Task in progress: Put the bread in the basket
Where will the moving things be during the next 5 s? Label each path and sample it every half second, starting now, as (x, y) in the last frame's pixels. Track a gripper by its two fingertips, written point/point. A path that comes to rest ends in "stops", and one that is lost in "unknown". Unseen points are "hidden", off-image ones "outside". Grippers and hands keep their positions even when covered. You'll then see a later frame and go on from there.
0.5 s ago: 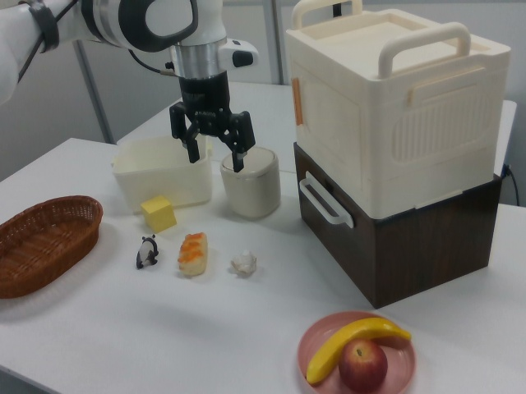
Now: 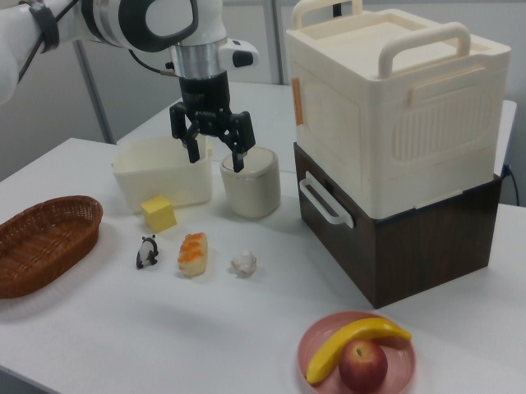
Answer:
gripper: (239, 170)/(198, 162) (239, 170)/(198, 162) (238, 170)/(198, 162) (237, 170)/(197, 162) (233, 176)/(193, 168) (226, 187)/(186, 180) (229, 198)/(191, 192) (235, 196)/(197, 190) (236, 198)/(201, 193) (238, 190)/(217, 188) (231, 190)/(209, 188)

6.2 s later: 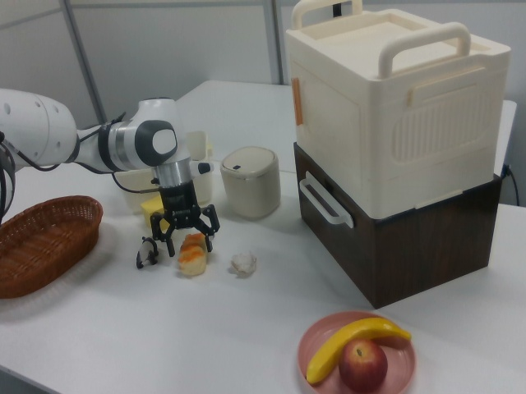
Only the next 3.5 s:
toasted bread loaf: (193, 254) (158, 232) (122, 210) (82, 213) (39, 236) (19, 246) stops
gripper: (209, 251)/(174, 256) (198, 247)/(187, 249) (152, 210)/(142, 211) (70, 201)/(58, 202) (26, 204)/outside (59, 183)/(26, 186) (160, 153)/(128, 149) (209, 169)/(176, 162)

